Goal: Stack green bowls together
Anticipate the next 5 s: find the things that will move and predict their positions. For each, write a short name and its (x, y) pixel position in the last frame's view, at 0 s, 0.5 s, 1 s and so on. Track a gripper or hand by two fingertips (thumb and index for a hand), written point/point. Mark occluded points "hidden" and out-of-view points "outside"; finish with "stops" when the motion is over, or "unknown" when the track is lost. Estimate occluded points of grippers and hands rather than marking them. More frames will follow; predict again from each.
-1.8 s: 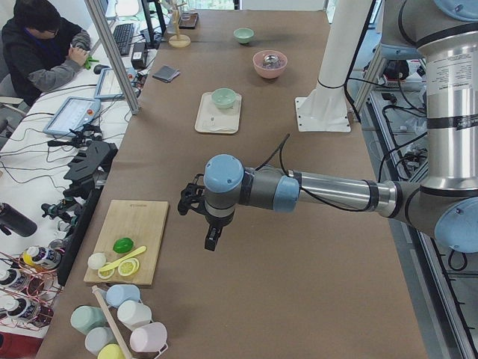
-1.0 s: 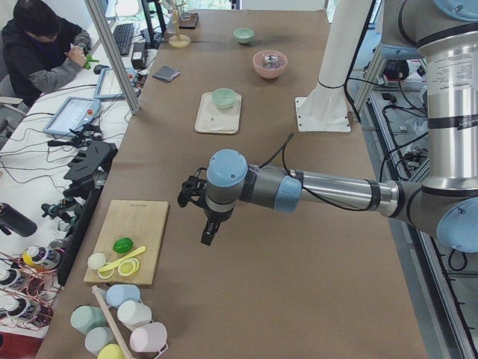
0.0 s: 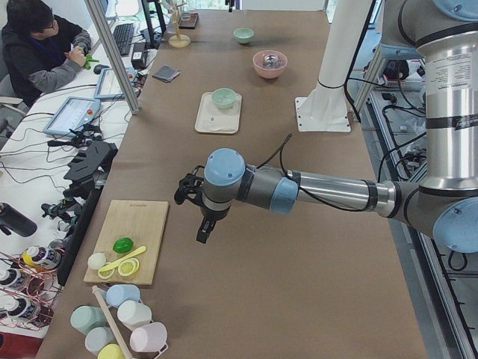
green bowl: hidden hidden hidden hidden hidden (225, 182) (225, 182) (225, 182) (224, 180) (223, 172) (222, 164)
hand on the right: (70, 50)/(65, 54) (70, 50)/(65, 54) (70, 50)/(65, 54) (70, 50)/(65, 54) (70, 50)/(65, 54) (70, 50)/(65, 54) (70, 50)/(65, 54) (70, 51)/(65, 55) (76, 49)/(73, 52) (92, 42)/(94, 43) (108, 36)/(115, 34)
robot's left gripper: (204, 238)/(216, 214) (202, 239)/(215, 216) (204, 230)/(217, 207) (211, 216)/(218, 193) (215, 204)/(217, 183) (219, 202)/(220, 183) (223, 199)/(225, 181) (224, 201)/(227, 183) (224, 199)/(227, 184) (225, 192)/(225, 191) (225, 181)/(225, 181)
robot's right gripper: (230, 12)/(227, 6) (231, 14)/(228, 8) (232, 16)/(229, 11) (229, 24)/(228, 18) (227, 28)/(228, 20) stops

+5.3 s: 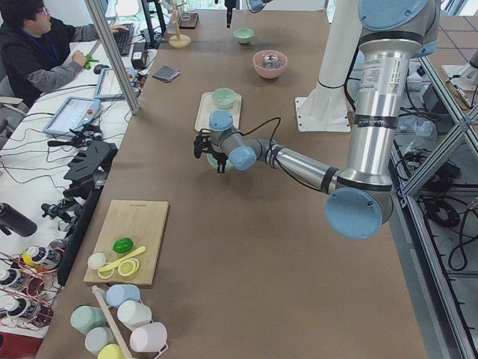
green bowl: (221, 159) (223, 132) (225, 106) (224, 92) (221, 88) (220, 87) (220, 90) (220, 92) (221, 93) stops
hand on the left: (79, 51)/(85, 55) (87, 55)/(95, 60) (95, 59)/(105, 64) (99, 61)/(109, 66) (99, 61)/(109, 66) (99, 61)/(109, 66) (99, 61)/(109, 66) (99, 61)/(109, 66) (99, 61)/(109, 66) (99, 61)/(109, 66) (96, 58)/(106, 62)
robot's left gripper: (222, 171)/(223, 170) (224, 138)/(224, 137) (232, 111)/(232, 111) (232, 100)/(232, 100) (227, 95)/(227, 95) (225, 97)/(225, 96) (225, 99)/(224, 98) (225, 100)/(224, 99) stops

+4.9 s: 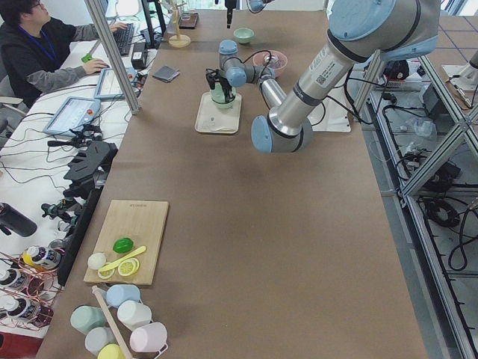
hand on the left: (99, 61)/(109, 66) (82, 46)/(90, 46) (76, 46)/(84, 46) (71, 47)/(79, 48) (70, 48)/(78, 49) (71, 49)/(78, 49) (71, 49)/(78, 49) (71, 49)/(78, 49) (72, 49)/(79, 49) stops
hand on the right: (116, 30)/(128, 27) (99, 36)/(103, 32) (84, 41)/(83, 41) (69, 46)/(63, 51) (68, 48)/(62, 53) (68, 49)/(62, 54) (68, 49)/(62, 55) (68, 49)/(63, 55) stops
robot's left gripper: (227, 102)/(227, 102) (227, 103)/(227, 102) (227, 104)/(227, 103) (227, 104)/(227, 103) (228, 104)/(227, 103) (228, 104)/(227, 103) (228, 104)/(227, 103) (229, 106)/(226, 99) (230, 102)/(225, 89) (232, 117)/(231, 103) (220, 144)/(223, 128)
robot's right gripper: (229, 28)/(229, 21) (229, 28)/(229, 21) (229, 28)/(229, 21) (229, 28)/(229, 21) (229, 28)/(229, 21) (229, 28)/(229, 21) (229, 28)/(229, 21) (229, 28)/(229, 21) (229, 28)/(229, 21) (231, 29)/(231, 21) (238, 29)/(238, 21)

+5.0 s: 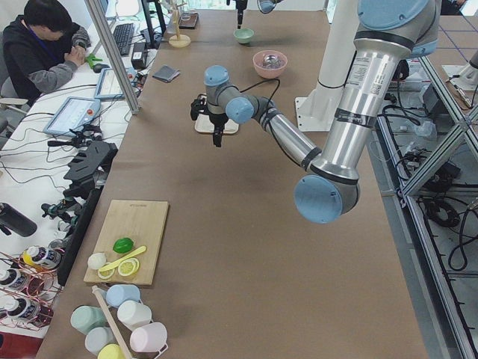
green bowl: (243, 35) (243, 35) (242, 36) (239, 37) (236, 38) (225, 38) (214, 38) (214, 53) (216, 63) (219, 74) (222, 83)
hand on the right: (71, 50)/(66, 56) (72, 50)/(66, 56) (73, 50)/(68, 55) (75, 49)/(70, 55) (76, 48)/(72, 53) (76, 47)/(72, 51) (76, 46)/(72, 49) (80, 46)/(75, 51) stops
robot's left gripper: (219, 147)/(222, 131) (212, 169)/(219, 152) (212, 171)/(219, 154) (212, 171)/(219, 154) (209, 173)/(216, 155) (199, 193)/(210, 174) (192, 232)/(206, 211) (194, 240)/(208, 217) stops
robot's right gripper: (239, 29)/(239, 21) (246, 31)/(245, 24) (246, 32)/(245, 27) (243, 32)/(243, 31) (235, 34)/(235, 34) (223, 35)/(223, 35) (215, 34)/(216, 34) (216, 46)/(216, 46) (219, 61)/(220, 61) (223, 71)/(223, 71) (226, 77)/(226, 77)

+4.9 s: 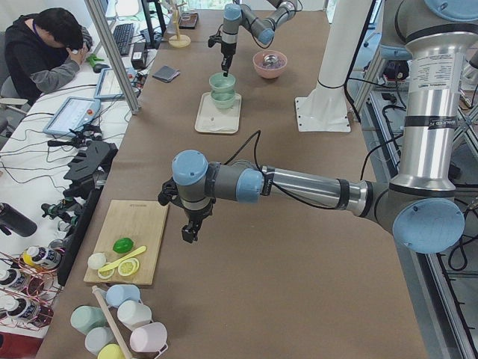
green bowl: (222, 82) (223, 85) (223, 86) (223, 87) (222, 88) (222, 89) (222, 90) stops
robot's right gripper: (226, 77)/(226, 76) (228, 79)/(228, 79) (227, 80)/(227, 80) (225, 82)/(225, 81) (225, 83)/(225, 83) (225, 84)/(225, 83) (225, 84)/(225, 84) (225, 85)/(225, 85) stops

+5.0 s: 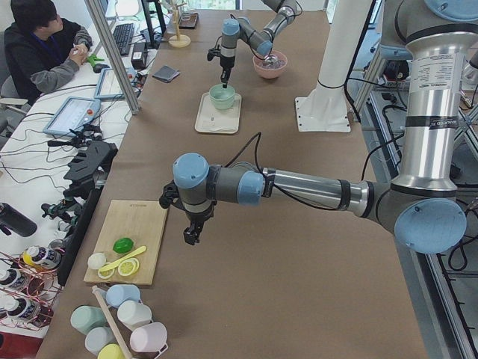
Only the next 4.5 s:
robot's left gripper: (197, 240)/(210, 217) (197, 241)/(210, 217) (197, 240)/(210, 217) (196, 240)/(210, 217) (197, 241)/(210, 218) (198, 243)/(211, 220) (198, 243)/(211, 220) (198, 244)/(211, 221) (202, 252)/(214, 228) (199, 252)/(212, 228)
robot's right gripper: (225, 88)/(225, 88) (225, 88)/(225, 88) (222, 89)/(224, 85) (222, 89)/(225, 81) (221, 82)/(224, 74) (219, 62)/(221, 54) (227, 36)/(226, 28) (237, 14)/(236, 7) (247, 3)/outside (248, 3)/outside

